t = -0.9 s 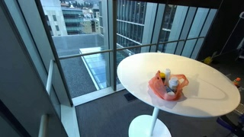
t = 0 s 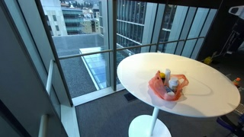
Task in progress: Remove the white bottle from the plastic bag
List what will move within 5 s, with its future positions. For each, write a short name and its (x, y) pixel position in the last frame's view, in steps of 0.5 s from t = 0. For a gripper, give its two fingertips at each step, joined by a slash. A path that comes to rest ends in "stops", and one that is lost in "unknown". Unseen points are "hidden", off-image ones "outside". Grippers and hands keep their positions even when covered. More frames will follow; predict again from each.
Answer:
gripper: (229, 49)/(226, 57) (207, 46)/(203, 53) (190, 50)/(185, 55) (189, 51)/(184, 56) (182, 56)/(179, 62) (178, 64)/(176, 69) (173, 65)/(172, 70) (172, 66)/(170, 71) (170, 64)/(169, 71) (169, 66)/(168, 73) (168, 69)/(167, 73)

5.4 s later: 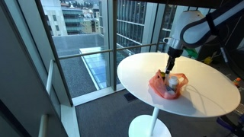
slim white bottle: (167, 76) (170, 68) (176, 62) (189, 61) (200, 67) (205, 73) (204, 75) stops
gripper: (168, 69)/(167, 73) (169, 62)/(169, 65) (178, 52)/(176, 55) (192, 54)/(190, 56) (205, 60)/(203, 62) (208, 66)/(206, 68) (208, 69)/(205, 71) (209, 67)/(205, 71) (207, 62)/(203, 66) (207, 57)/(203, 60) (218, 46)/(210, 48)

